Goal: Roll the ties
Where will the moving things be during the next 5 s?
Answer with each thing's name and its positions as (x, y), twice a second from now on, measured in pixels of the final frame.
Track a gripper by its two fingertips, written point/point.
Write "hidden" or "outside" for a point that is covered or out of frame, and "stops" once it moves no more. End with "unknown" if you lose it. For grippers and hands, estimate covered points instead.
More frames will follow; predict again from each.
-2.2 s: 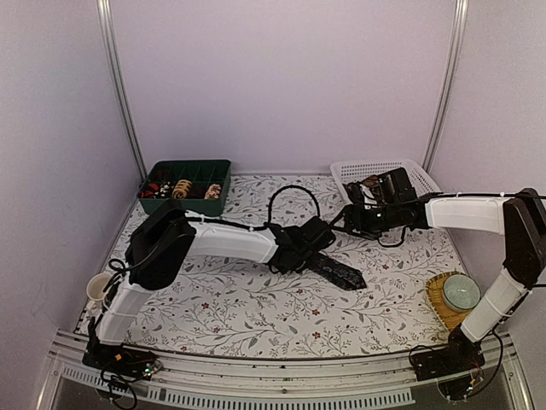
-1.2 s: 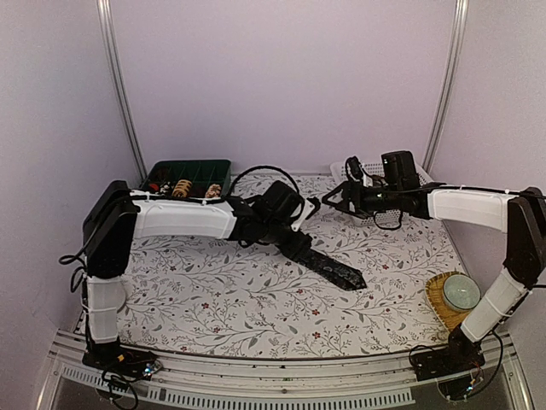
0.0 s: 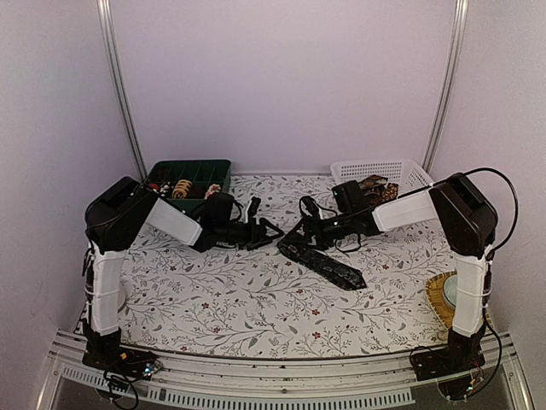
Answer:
dark floral tie: (321, 261) (320, 260) (320, 260) (320, 260) (320, 260) (320, 260) (319, 259) (322, 260) (327, 267) stops
robot's left gripper: (272, 240)/(282, 234) (283, 243)/(292, 237) (285, 246)/(292, 242) (285, 244)/(294, 237) (286, 242)/(296, 234) (290, 242)/(295, 239) (290, 239)/(294, 238) (293, 235)/(299, 237) (301, 239)/(308, 246) (308, 244)/(320, 256) (317, 246)/(334, 264)
robot's right gripper: (287, 238)/(299, 244) (287, 237)/(298, 243) (287, 237)/(298, 243) (288, 237)/(298, 243) (288, 237)/(298, 243) (288, 238)/(299, 243) (303, 229)/(315, 236) (334, 228)/(347, 235) (339, 232)/(352, 240) (347, 229)/(360, 237) (347, 227)/(359, 235)

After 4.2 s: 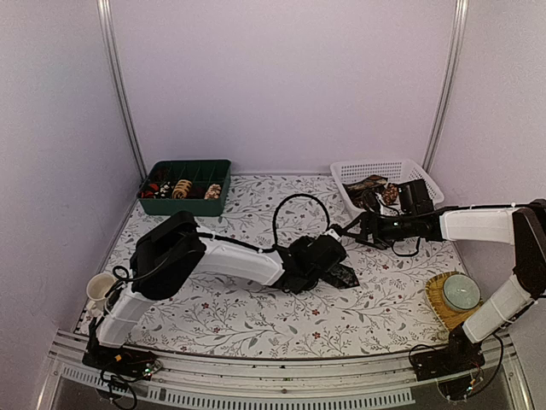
robot's left gripper: (304, 242)/(312, 250) (311, 245)/(324, 260) (318, 242)/(337, 259) (296, 215)/(318, 223) (281, 237)/(298, 236) (291, 246)/(306, 243) (296, 248)/(310, 244) (293, 248)/(306, 243) (266, 238)/(281, 231) (254, 240)/(270, 232) (253, 239)/(269, 232)
robot's right gripper: (343, 231)/(357, 239) (347, 227)/(360, 236) (347, 226)/(359, 235) (332, 220)/(343, 227) (307, 238)/(318, 245) (303, 245)/(313, 251) (304, 253)/(315, 258) (305, 207)/(322, 208) (295, 247)/(321, 235) (293, 265)/(318, 249) (297, 266)/(314, 254)

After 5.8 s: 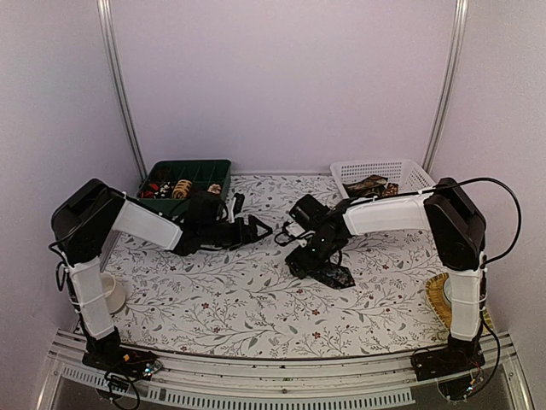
dark floral tie: (319, 268) (319, 266) (319, 266) (318, 264) (317, 262) (317, 262) (317, 262) (319, 260) (322, 260) (320, 259) (312, 257)
robot's left gripper: (254, 238)/(272, 231) (276, 244)/(292, 238) (285, 251)/(299, 246) (292, 251)/(304, 247) (297, 252)/(307, 249) (300, 253)/(311, 250) (301, 253)/(308, 252) (302, 251)/(310, 252) (303, 247)/(312, 251) (302, 246)/(311, 249) (295, 243)/(304, 246)
robot's right gripper: (293, 273)/(318, 254) (302, 236)/(325, 224) (307, 252)/(315, 250) (309, 260)/(315, 259) (309, 258)/(314, 258) (310, 260)/(314, 259) (310, 259)/(315, 258) (313, 254)/(327, 254) (342, 237)/(353, 239) (333, 268)/(338, 269) (329, 270)/(333, 270)

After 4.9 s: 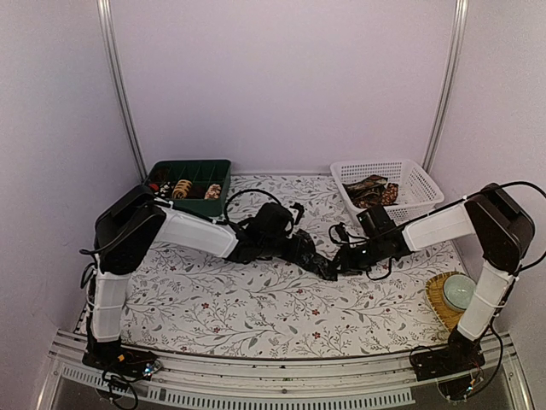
dark floral tie: (311, 256) (313, 260) (315, 267) (316, 269) (317, 271) (317, 271) (314, 266) (306, 258) stops
robot's left gripper: (295, 243)/(304, 246) (297, 243)/(306, 248) (303, 248)/(310, 257) (305, 249)/(315, 262) (307, 250)/(321, 268) (311, 242)/(328, 263) (307, 236)/(326, 254) (288, 210)/(309, 223) (257, 223)/(273, 224) (260, 235)/(274, 232) (269, 239)/(281, 236)
robot's right gripper: (329, 270)/(333, 270) (325, 268)/(335, 269) (340, 231)/(355, 235) (347, 224)/(362, 230) (345, 223)/(359, 229) (342, 231)/(355, 238) (338, 228)/(350, 236) (336, 229)/(348, 236) (299, 224)/(311, 230) (280, 226)/(291, 232) (283, 237)/(294, 242)

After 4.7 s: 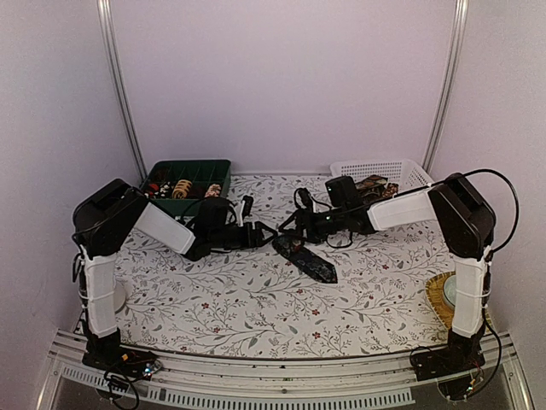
dark floral tie: (304, 255) (304, 255) (304, 255) (304, 258) (305, 259) (305, 259) (305, 259) (309, 261) (312, 266) (316, 272) (324, 277)
robot's left gripper: (263, 237)/(276, 234) (272, 242)/(283, 238) (281, 243)/(289, 238) (284, 242)/(294, 237) (281, 239)/(295, 234) (286, 244)/(296, 240) (288, 245)/(293, 243) (291, 246)/(297, 246) (292, 250)/(300, 255) (308, 263)/(313, 270) (319, 269)/(324, 276)
robot's right gripper: (280, 230)/(291, 236) (283, 238)/(294, 243) (286, 240)/(297, 244) (287, 241)/(297, 245) (288, 241)/(298, 245) (289, 242)/(298, 246) (289, 242)/(299, 245) (297, 235)/(312, 242) (334, 198)/(348, 207) (337, 228)/(350, 238) (324, 247)/(335, 258)

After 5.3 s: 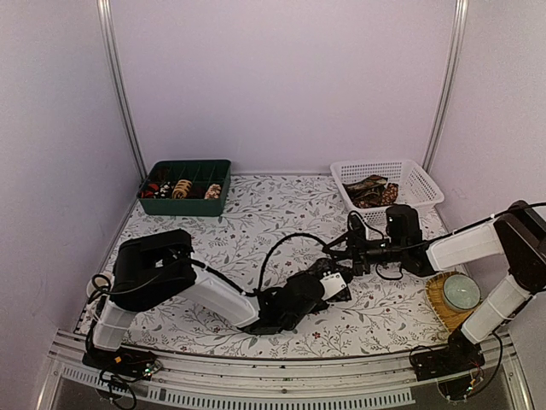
robot's left gripper: (323, 272)/(327, 279) (326, 275)/(330, 282) (326, 278)/(335, 295) (321, 276)/(335, 304) (300, 287)/(317, 315) (281, 260)/(301, 269) (295, 280)/(311, 281) (303, 278)/(319, 280) stops
robot's right gripper: (323, 249)/(330, 262) (311, 253)/(319, 267) (314, 261)/(323, 273) (313, 261)/(323, 273) (313, 261)/(323, 272) (313, 264)/(323, 272) (313, 266)/(322, 272) (312, 267)/(321, 273) (312, 264)/(322, 270) (309, 251)/(320, 258) (317, 249)/(332, 251)

